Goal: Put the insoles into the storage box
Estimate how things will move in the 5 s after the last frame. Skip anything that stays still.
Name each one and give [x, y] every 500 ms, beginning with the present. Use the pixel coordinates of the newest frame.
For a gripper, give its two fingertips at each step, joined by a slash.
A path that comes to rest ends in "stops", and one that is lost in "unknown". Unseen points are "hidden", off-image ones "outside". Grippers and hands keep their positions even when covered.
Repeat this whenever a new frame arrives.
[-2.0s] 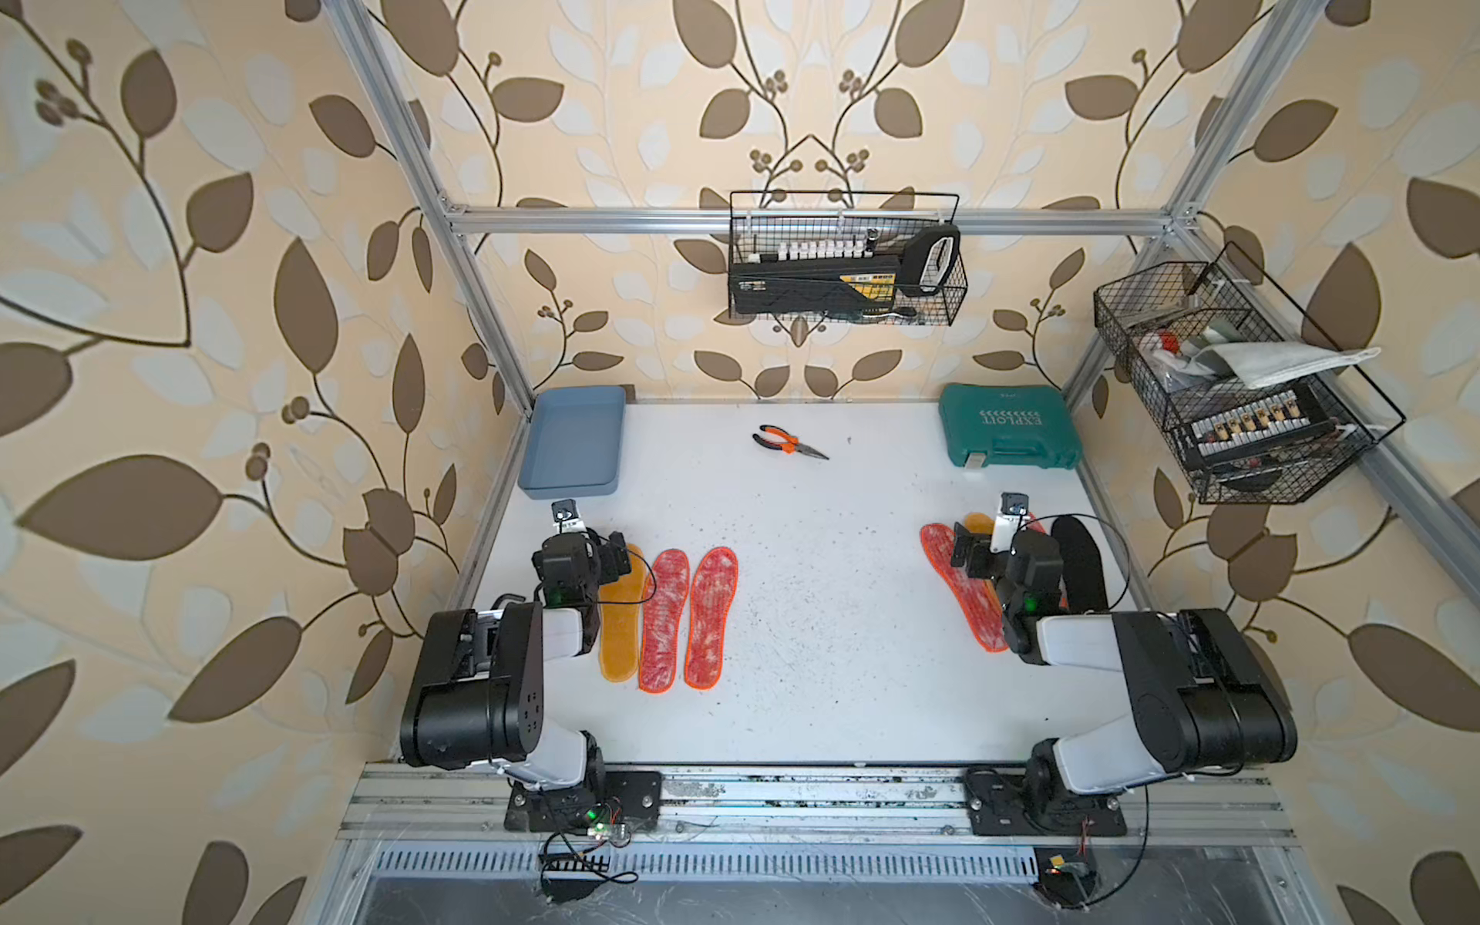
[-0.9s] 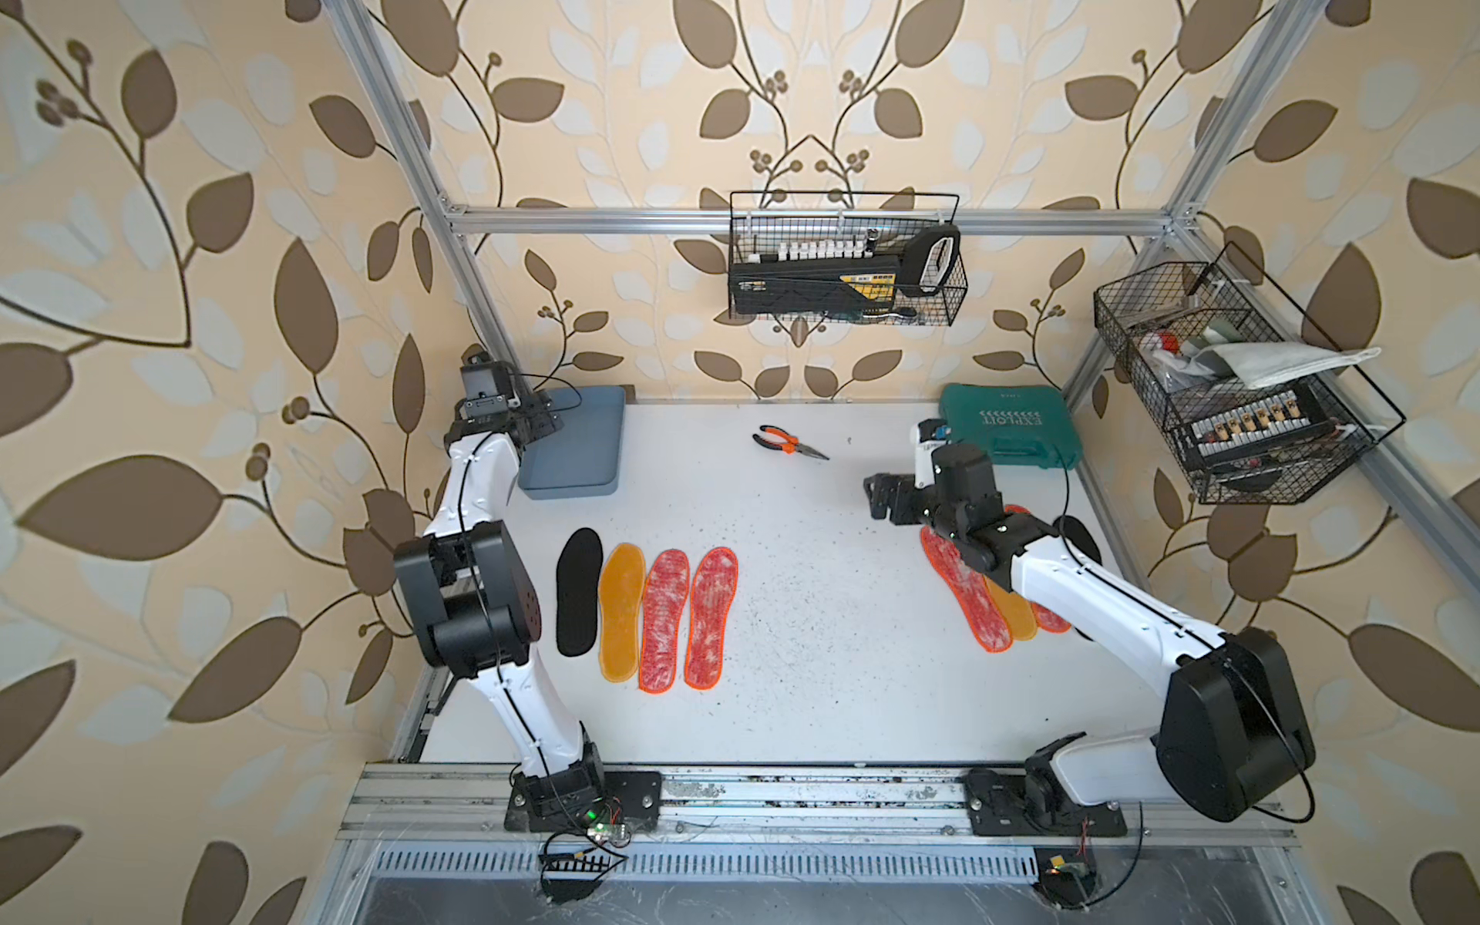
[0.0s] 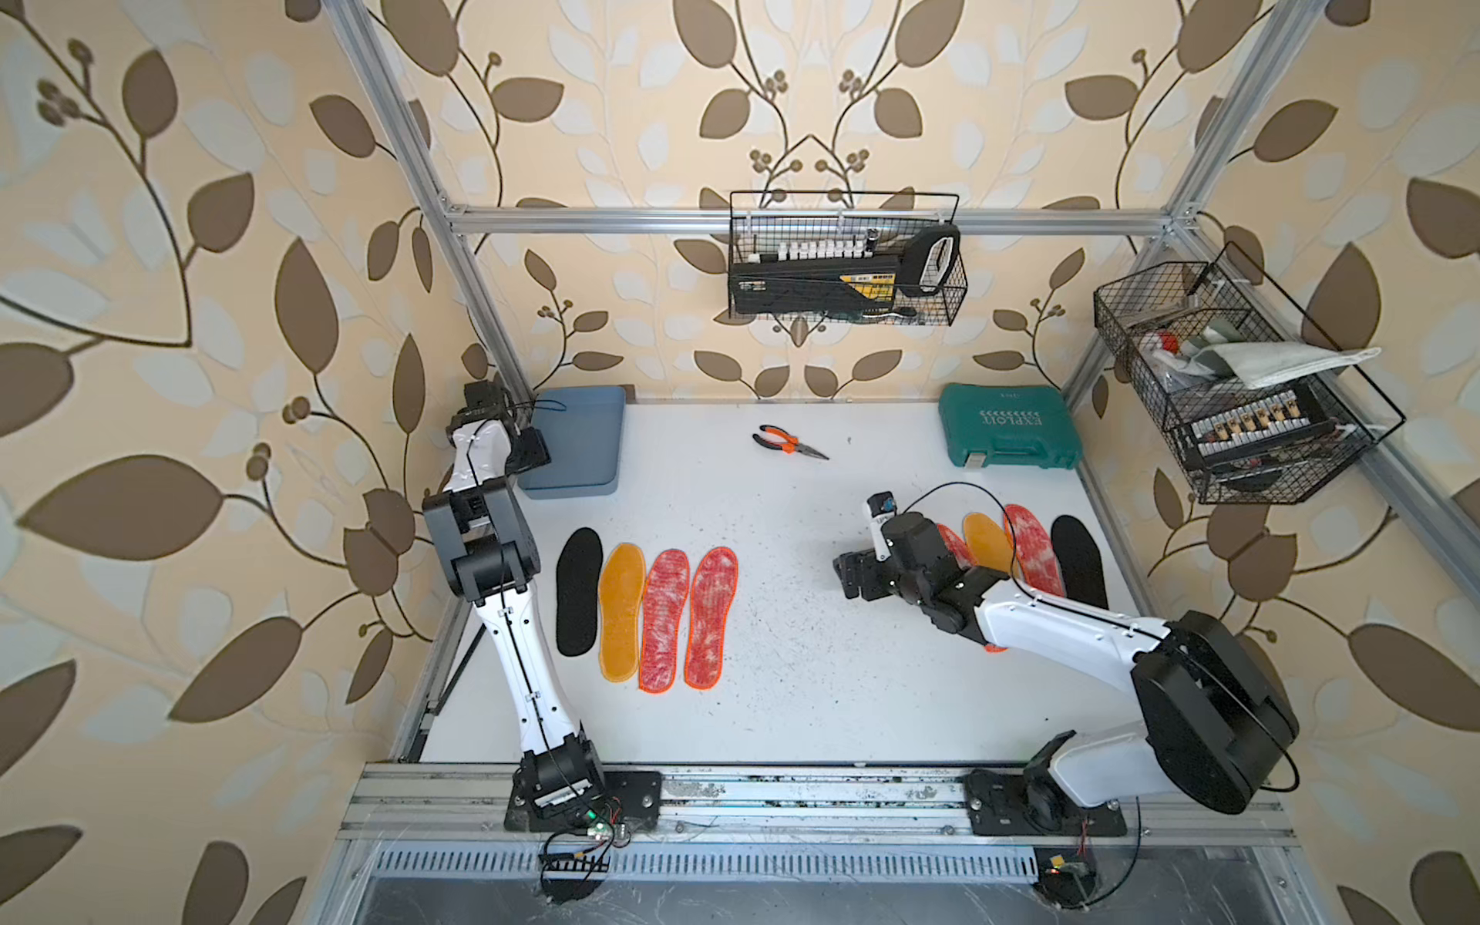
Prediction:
blue storage box: [573, 442] [573, 435] [641, 419] [728, 503] [794, 544] [830, 555] stops
robot's left gripper: [511, 470]/[543, 457] [540, 476]/[540, 475] [595, 473]/[596, 472] [681, 568]/[682, 567] [745, 596]/[746, 596] [774, 597]/[776, 597] [766, 598]/[782, 598] [731, 545]/[768, 542] [690, 587]/[716, 581] [693, 604]/[719, 598] [692, 612]/[717, 604]
robot's right gripper: [836, 564]/[883, 552] [837, 560]/[885, 549] [853, 545]/[906, 538] [894, 542]/[954, 545] [895, 576]/[953, 572] [906, 568]/[965, 568] [904, 573]/[962, 573] [881, 578]/[936, 572] [863, 579]/[915, 567] stops

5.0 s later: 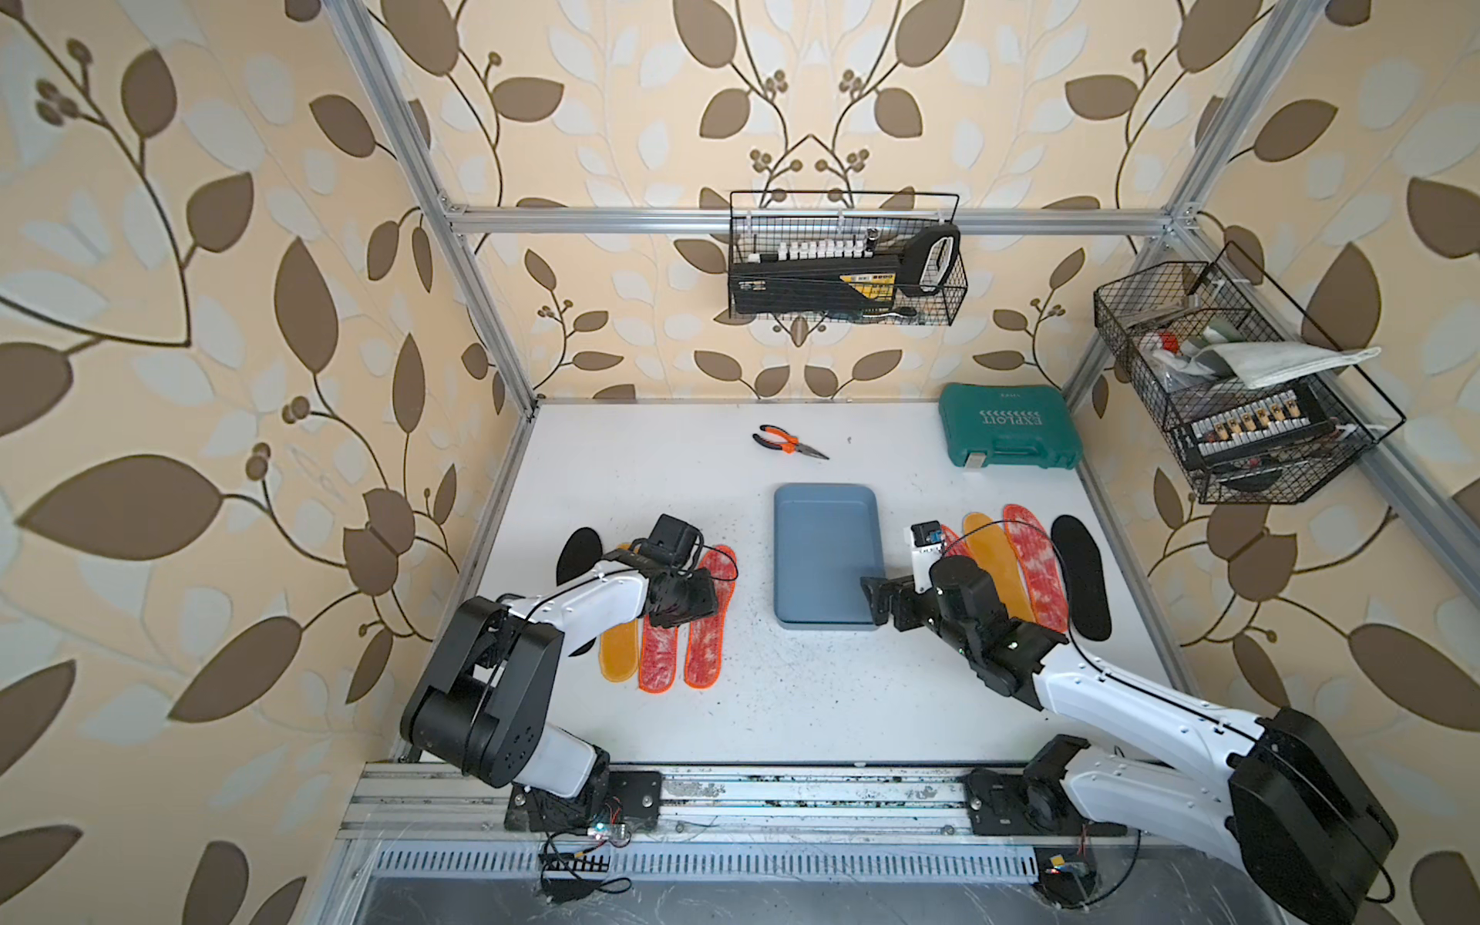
red insole with orange rim: [710, 615] [717, 615] [726, 615] [726, 615] [726, 615] [730, 613] [731, 599] [746, 562] [784, 535] [801, 547] [789, 562]
robot's left gripper: [692, 612]/[717, 604] [709, 610]/[728, 602] [706, 596]/[730, 586] [694, 612]/[722, 602] [703, 613]/[727, 605] [719, 611]/[724, 609] [711, 603]/[713, 602] [726, 553]/[727, 553] [789, 530]/[790, 530] [788, 543]/[789, 543] [774, 556]/[774, 556]
robot's right gripper: [863, 581]/[916, 570] [862, 581]/[915, 570] [862, 582]/[915, 571] [845, 585]/[893, 564] [843, 589]/[890, 568] [844, 590]/[892, 569] [850, 589]/[900, 570] [889, 562]/[948, 556] stops

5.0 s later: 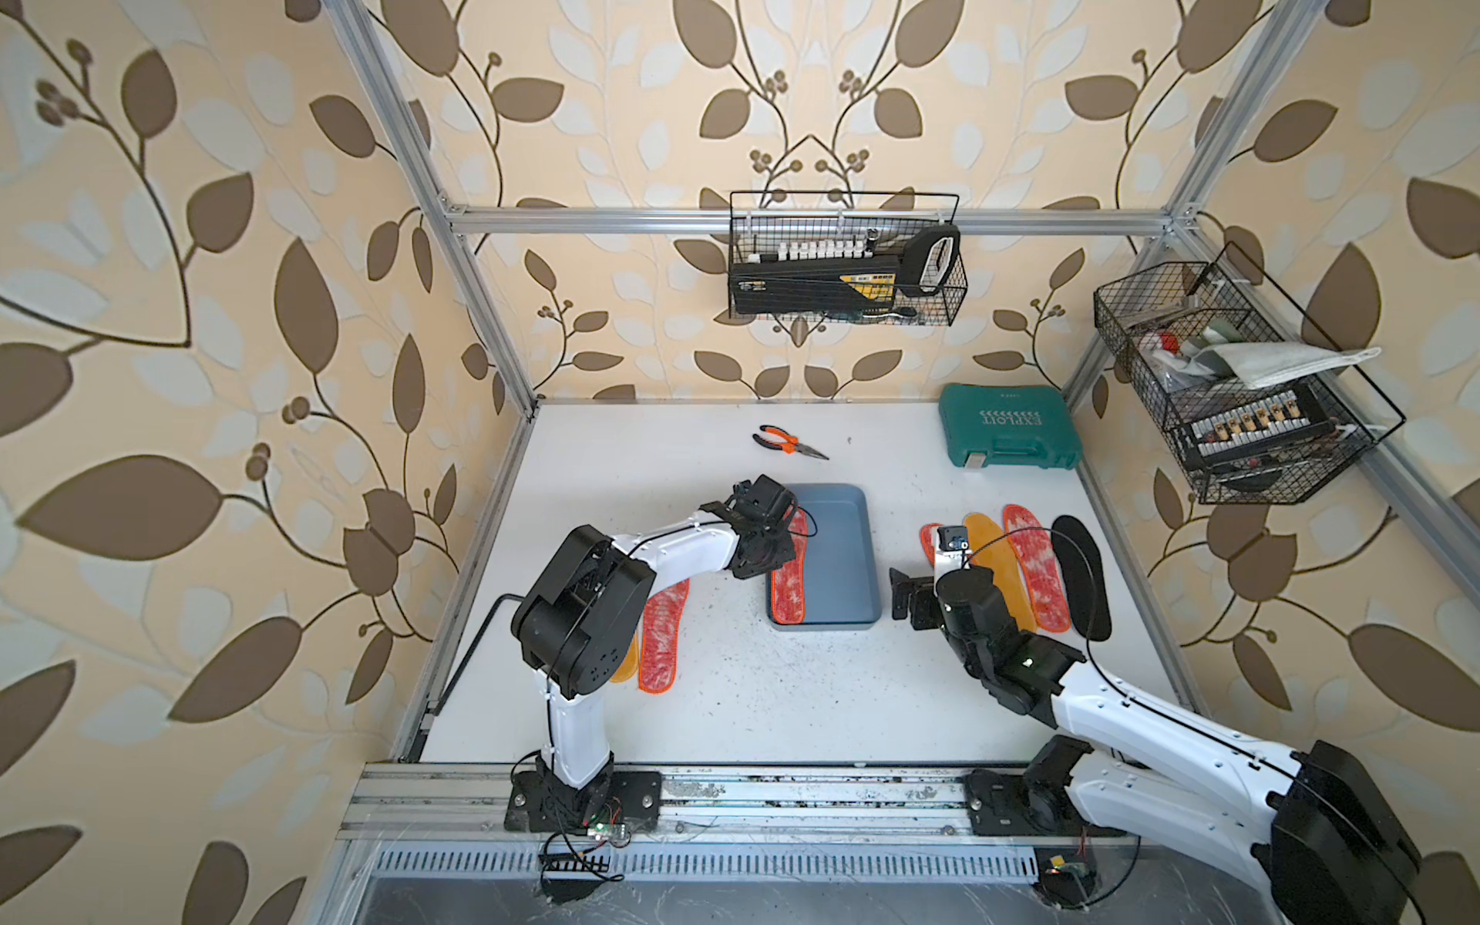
red insole with orange rim: [964, 585] [964, 585] [964, 585] [964, 585] [964, 585] [964, 585] [963, 585] [939, 583] [897, 583] stops
robot's left gripper: [774, 556]/[774, 556] [744, 564]/[745, 564] [747, 563]/[748, 563] [746, 564]/[757, 561] [699, 540]/[753, 526] [662, 578]/[716, 582] [670, 562]/[724, 572] [671, 564]/[724, 574] [692, 573]/[742, 587] [726, 579]/[768, 604] [725, 578]/[768, 604]
robot's right gripper: [892, 572]/[952, 566] [892, 573]/[951, 567] [891, 572]/[951, 566] [889, 572]/[949, 566] [891, 567]/[951, 560] [954, 556]/[1010, 576] [944, 576]/[989, 595] [916, 577]/[957, 595] [887, 568]/[918, 593] [910, 572]/[945, 582] [899, 580]/[918, 584]

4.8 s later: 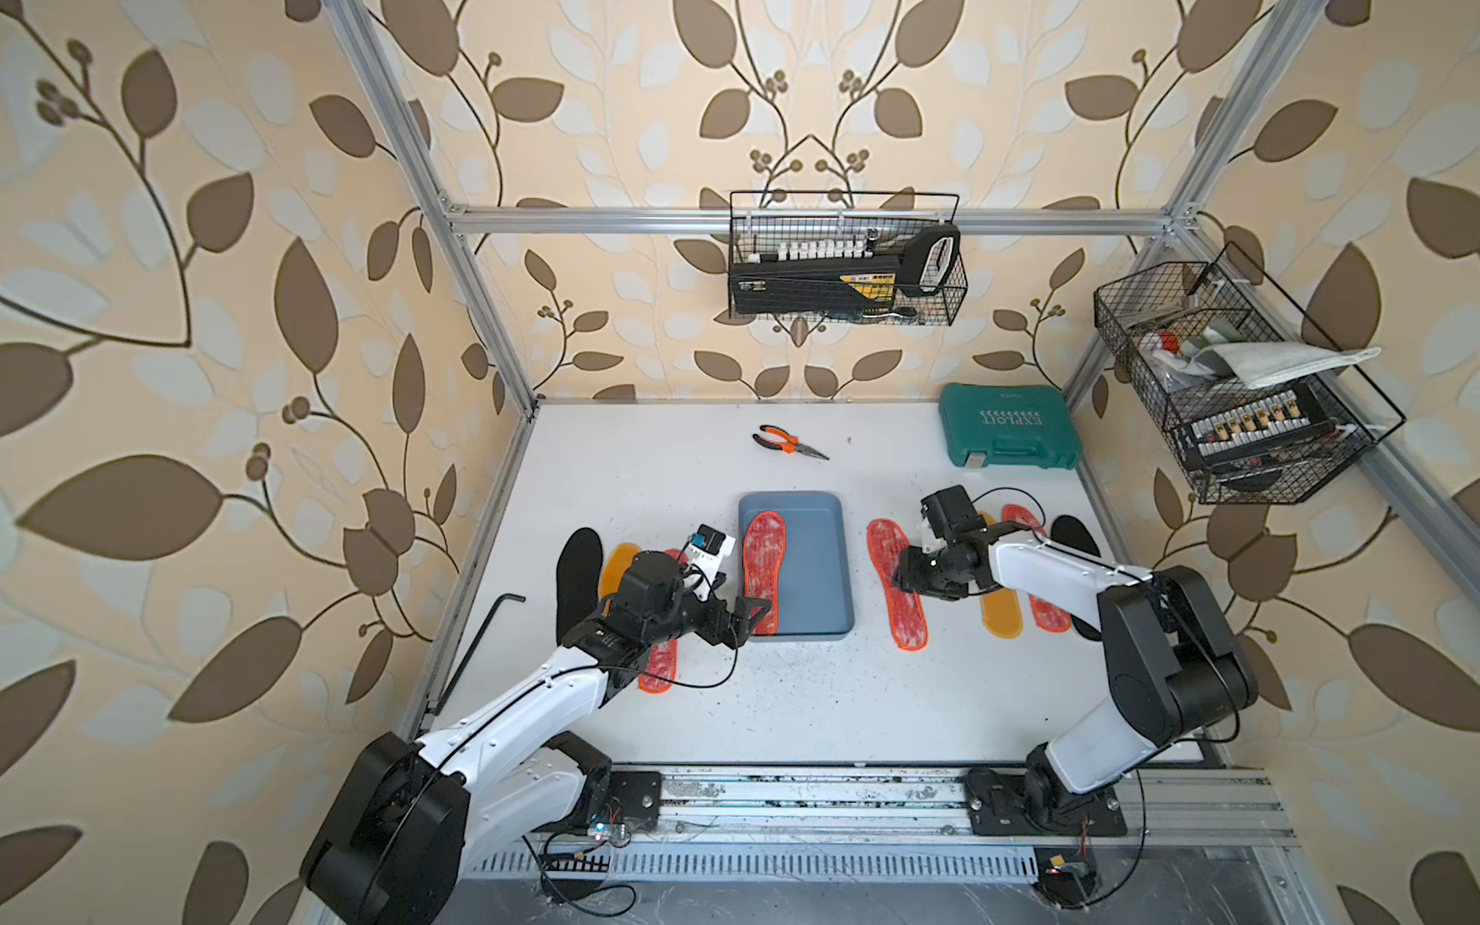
red insole with orange rim: [897, 583] [893, 583] [893, 579] [898, 567] [870, 559] [834, 557] [814, 561] [820, 565] stops
robot's left gripper: [726, 578]/[768, 604] [724, 578]/[767, 604] [725, 576]/[768, 601] [726, 576]/[768, 601] [708, 563]/[756, 584] [697, 561]/[748, 580] stops
robot's right gripper: [895, 580]/[921, 586] [906, 581]/[911, 582] [907, 577]/[908, 577] [916, 564]/[917, 564] [894, 552]/[896, 553] [847, 552]/[848, 552] [831, 562]/[833, 562] [841, 566]/[843, 566] stops

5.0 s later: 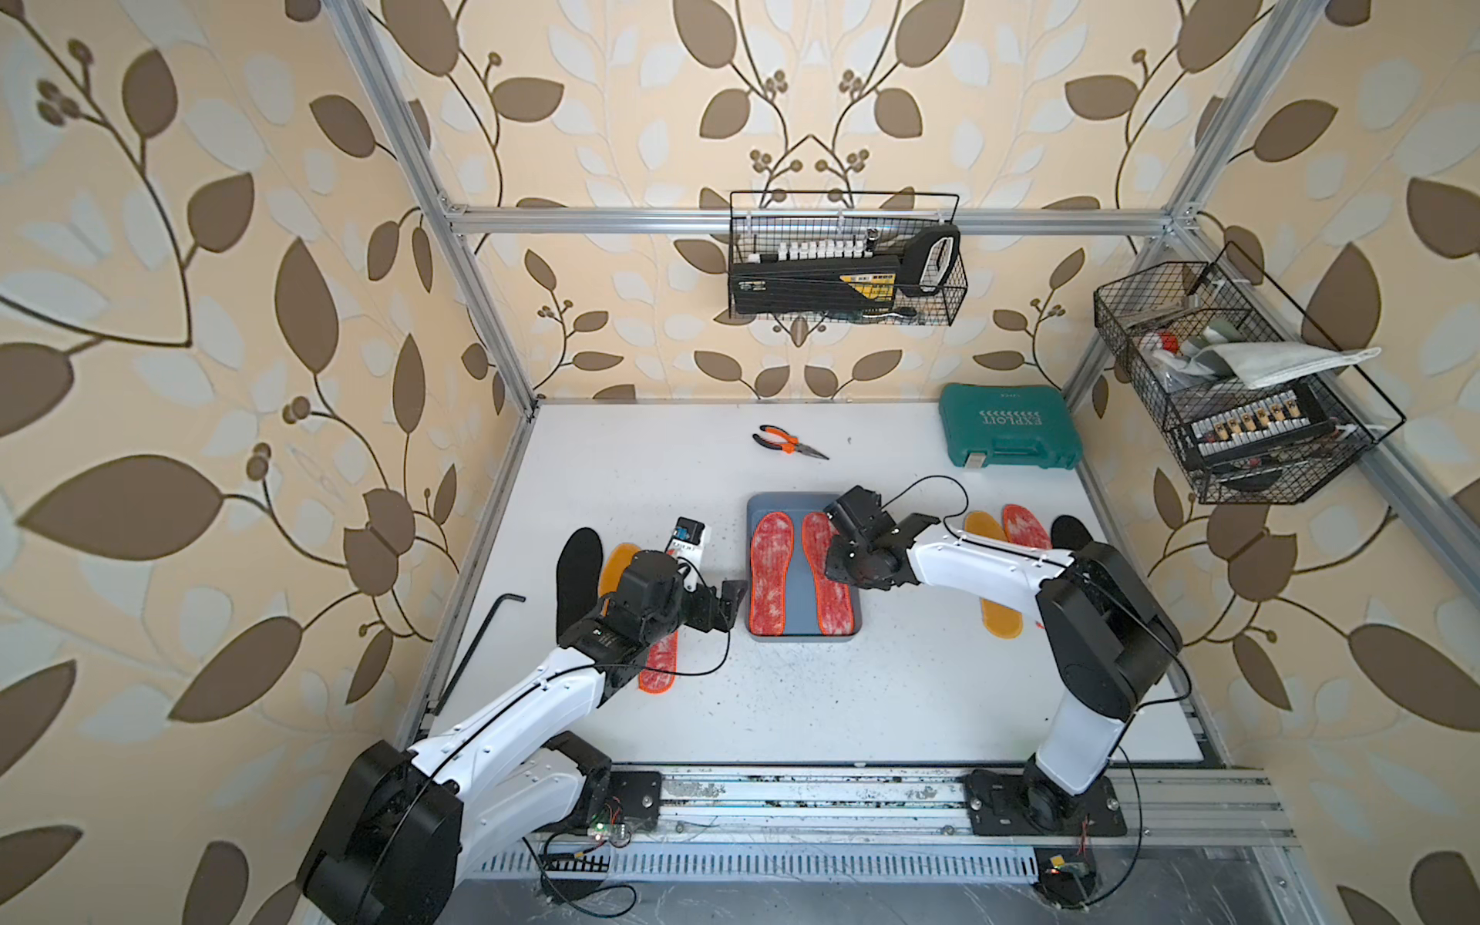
red patterned insole: [664, 620] [664, 620] [664, 620] [664, 620] [664, 620] [664, 620] [675, 616] [678, 615] [682, 613] [684, 603] [680, 570]
robot's left gripper: [694, 568]/[745, 585] [690, 568]/[742, 584] [647, 574]/[694, 561] [636, 611]/[666, 592] [645, 626]/[675, 610] [641, 633]/[673, 618] [656, 633]/[683, 621] [651, 622]/[679, 610] [665, 618]/[677, 612] [666, 605]/[667, 604] [665, 572]/[666, 571]
robot's right gripper: [838, 568]/[847, 570] [843, 538]/[864, 542] [846, 557]/[874, 551] [778, 571]/[801, 559] [816, 574]/[844, 561] [821, 564]/[851, 552] [821, 565]/[851, 553] [797, 584]/[825, 568] [788, 573]/[815, 556] [749, 577]/[775, 560] [712, 570]/[730, 567]

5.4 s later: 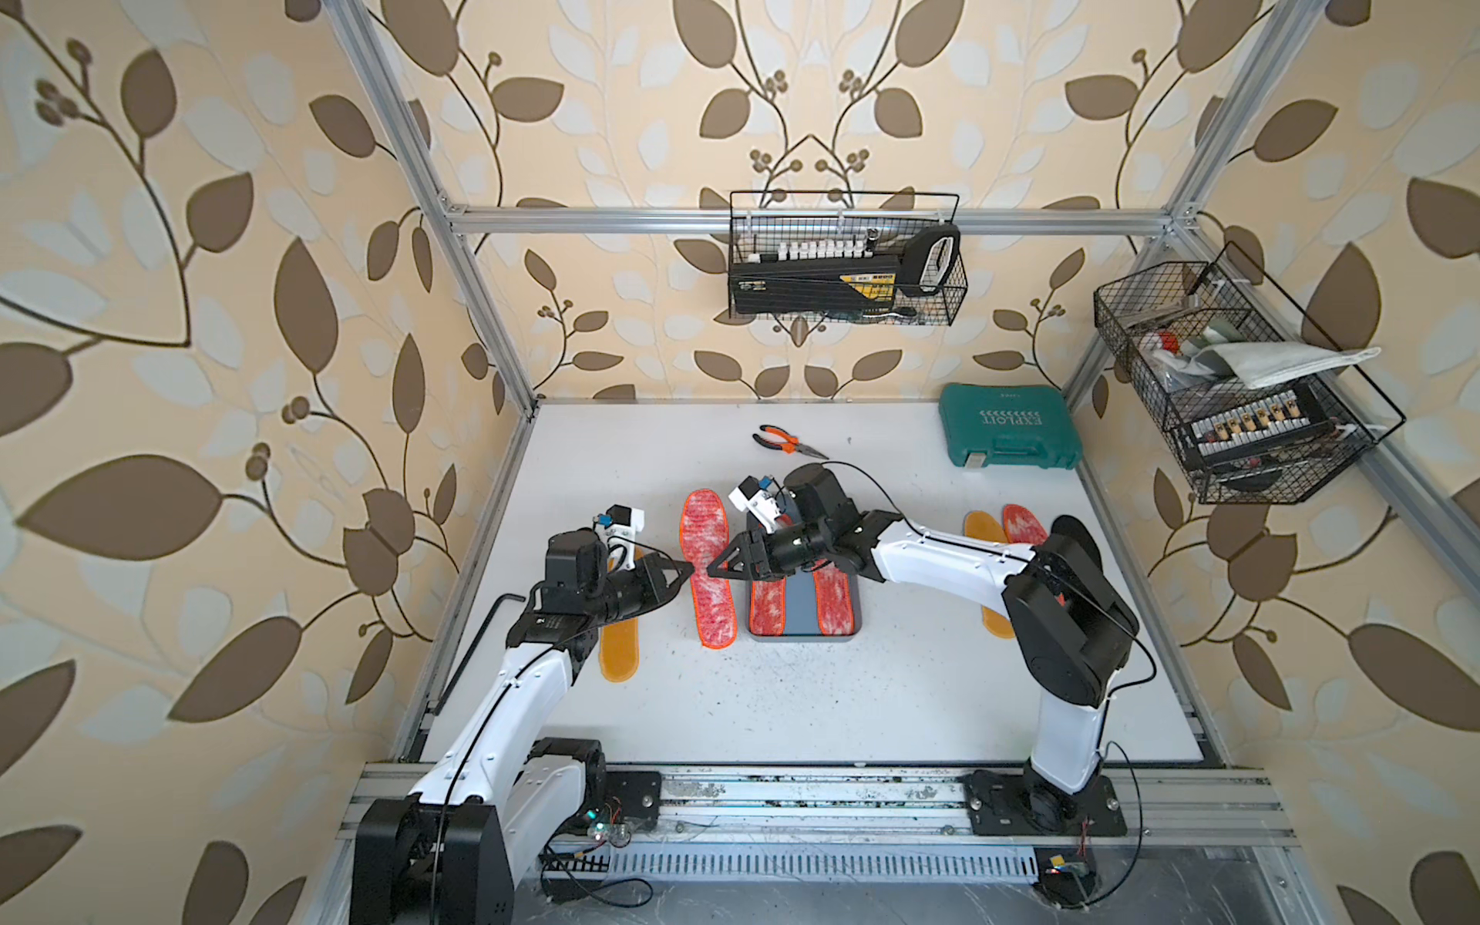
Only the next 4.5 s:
red patterned insole: [708, 567] [712, 567] [712, 564] [736, 550] [777, 543] [774, 554] [772, 562] stops
robot's left gripper: [689, 567]/[690, 567] [693, 567]/[694, 567] [692, 569]/[693, 569] [652, 580]/[691, 558] [670, 583]/[719, 582] stops
robot's right gripper: [710, 570]/[725, 571] [720, 567]/[724, 568] [725, 568]/[726, 568] [750, 546]/[751, 546] [787, 544]/[788, 544] [781, 552]/[782, 552] [777, 560]/[778, 560] [777, 570]/[778, 570] [780, 576]/[788, 578] [774, 580]/[793, 584]

